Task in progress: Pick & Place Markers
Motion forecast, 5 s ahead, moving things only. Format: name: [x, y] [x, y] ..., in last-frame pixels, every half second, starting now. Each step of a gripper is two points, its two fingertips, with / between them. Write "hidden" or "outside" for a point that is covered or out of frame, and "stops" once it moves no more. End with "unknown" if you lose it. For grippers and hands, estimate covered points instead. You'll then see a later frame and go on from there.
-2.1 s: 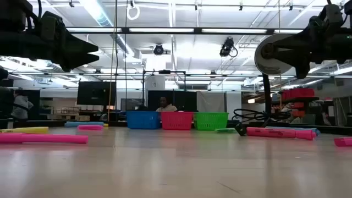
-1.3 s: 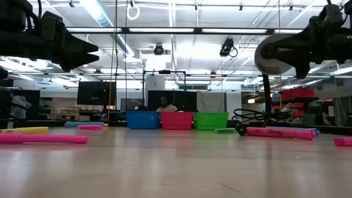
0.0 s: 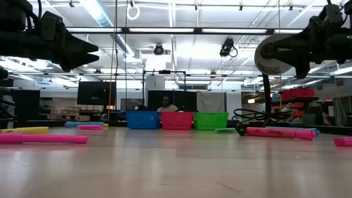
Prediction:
robot's left gripper: [100, 59]/[98, 51] [100, 59]/[98, 50] [100, 59]/[98, 51] [100, 57]/[99, 50] [100, 57]/[99, 50] [96, 40]/[96, 32] [96, 30]/[97, 20] [113, 24]/[114, 14] [129, 4]/outside outside outside

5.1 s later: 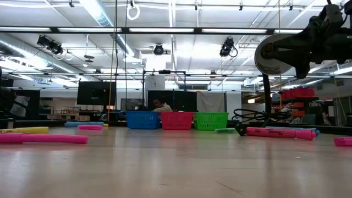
robot's left gripper: outside outside outside outside outside [43, 31]/outside [29, 75]/outside [10, 127]/outside [17, 153]/outside outside outside

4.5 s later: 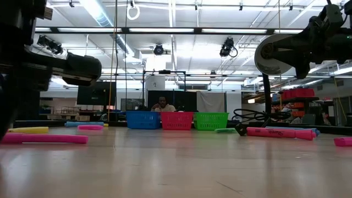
teal highlighter: hidden hidden [21, 80] [52, 22] [59, 1] hidden [94, 6] [117, 28] [136, 50] [139, 71] [141, 92]
robot's left gripper: outside outside [22, 81]/[12, 80] [56, 27]/[50, 23] outside outside [85, 8]/[86, 6] [119, 35]/[122, 34] [138, 54]/[140, 53] [146, 75]/[148, 74] [141, 95]/[143, 94]

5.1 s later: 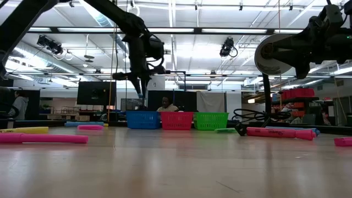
teal highlighter: [142, 96] [139, 109] hidden hidden hidden hidden hidden hidden hidden hidden hidden
robot's left gripper: [141, 98]/[143, 98] [139, 113]/[141, 113] [137, 118]/[142, 117] [136, 118]/[143, 117] [138, 115]/[145, 115] [143, 100]/[150, 99] [147, 88]/[153, 85] [143, 68]/[147, 64] [141, 62]/[139, 58] [138, 58]/[130, 55] [131, 58]/[124, 56]

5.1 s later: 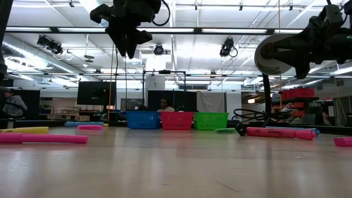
robot's left gripper: [130, 59]/[123, 56] [118, 57]/[112, 54] [108, 65]/[100, 63] [103, 78]/[93, 75] [102, 79]/[92, 76] [99, 94]/[90, 92] [94, 106]/[85, 104] [94, 118]/[84, 116] [93, 129]/[83, 128] [93, 129]/[84, 128] [91, 129]/[89, 129]

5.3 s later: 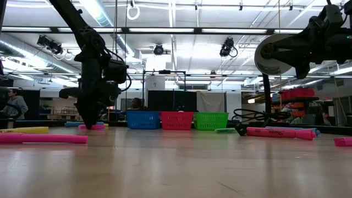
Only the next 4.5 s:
pink highlighter: [92, 127] [102, 111] [112, 94] [114, 82] [116, 76] [117, 70] [127, 81] [136, 91] [139, 97] [141, 105]
robot's left gripper: [92, 127]/[90, 127] [100, 112]/[100, 112] [112, 94]/[113, 94] [115, 78]/[117, 77] [108, 60]/[110, 60] [114, 68]/[116, 67] [132, 83]/[134, 82] [134, 94]/[136, 94] [141, 95]/[143, 95] [140, 107]/[142, 107]

